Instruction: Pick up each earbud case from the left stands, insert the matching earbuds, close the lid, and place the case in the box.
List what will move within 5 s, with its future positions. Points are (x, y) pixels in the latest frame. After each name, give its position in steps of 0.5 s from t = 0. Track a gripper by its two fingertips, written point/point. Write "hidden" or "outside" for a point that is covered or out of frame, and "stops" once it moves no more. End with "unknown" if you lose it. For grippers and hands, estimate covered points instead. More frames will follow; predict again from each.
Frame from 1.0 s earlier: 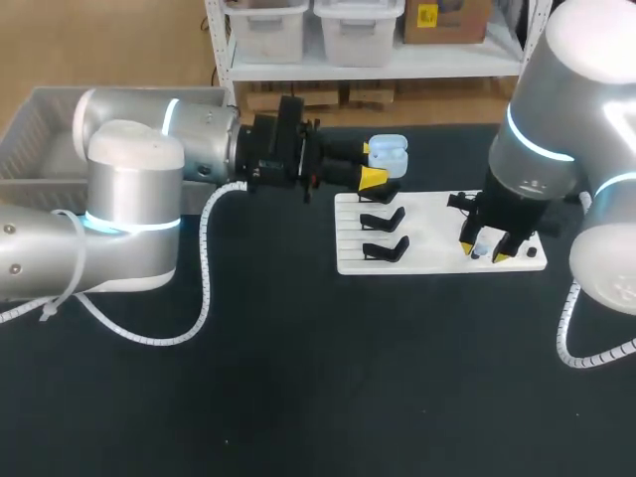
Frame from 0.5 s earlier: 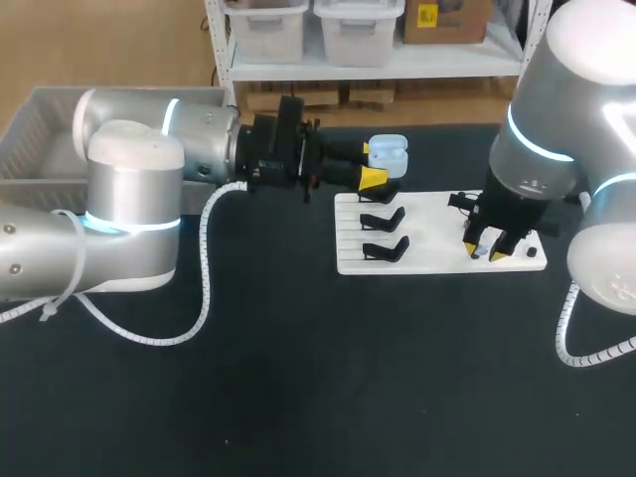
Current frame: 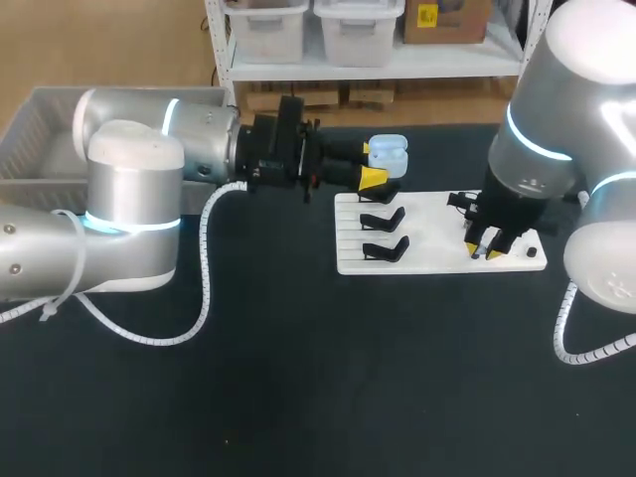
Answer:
light blue earbud: (479, 250) (465, 213) (451, 176) (437, 138) (402, 145) (388, 146) (385, 145) (383, 145) (382, 147) (381, 152) (381, 153)
robot's right gripper: (477, 252)/(488, 255) (473, 238)/(485, 241) (470, 187)/(483, 189) (432, 141)/(446, 140) (393, 148)/(406, 146) (383, 150)/(395, 148) (380, 149)/(392, 147) (378, 148)/(390, 146) (377, 150)/(389, 148) (372, 150)/(389, 147) (370, 105)/(434, 107)

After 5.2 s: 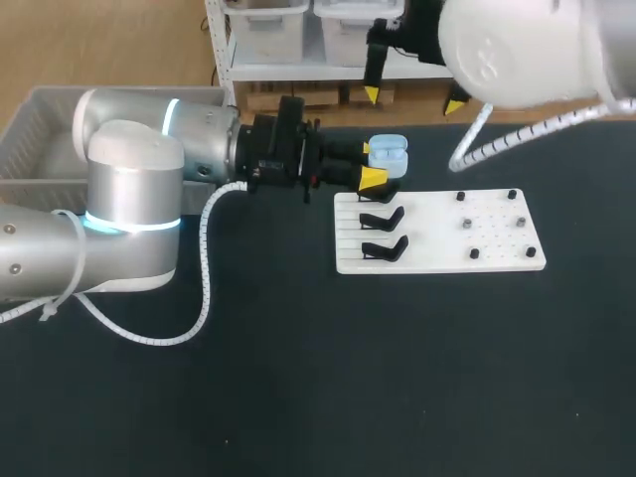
light blue earbud case: (388, 157) (388, 157) (388, 158) (388, 158) (388, 157) (388, 158) (386, 159) (365, 140) (278, 90) (161, 80) (125, 95)
robot's left gripper: (387, 161)/(386, 173) (387, 161)/(386, 173) (387, 161)/(386, 173) (387, 161)/(386, 173) (387, 161)/(386, 173) (387, 161)/(386, 173) (387, 161)/(386, 173) (371, 143)/(372, 155) (276, 88)/(281, 99) (143, 87)/(153, 95) (117, 98)/(127, 106)
robot's right gripper: (380, 100)/(445, 111) (390, 132)/(454, 144) (397, 138)/(462, 149) (400, 121)/(466, 135) (398, 122)/(462, 136) (393, 138)/(457, 148) (394, 145)/(460, 153) (406, 122)/(477, 127) (420, 127)/(493, 133) stops

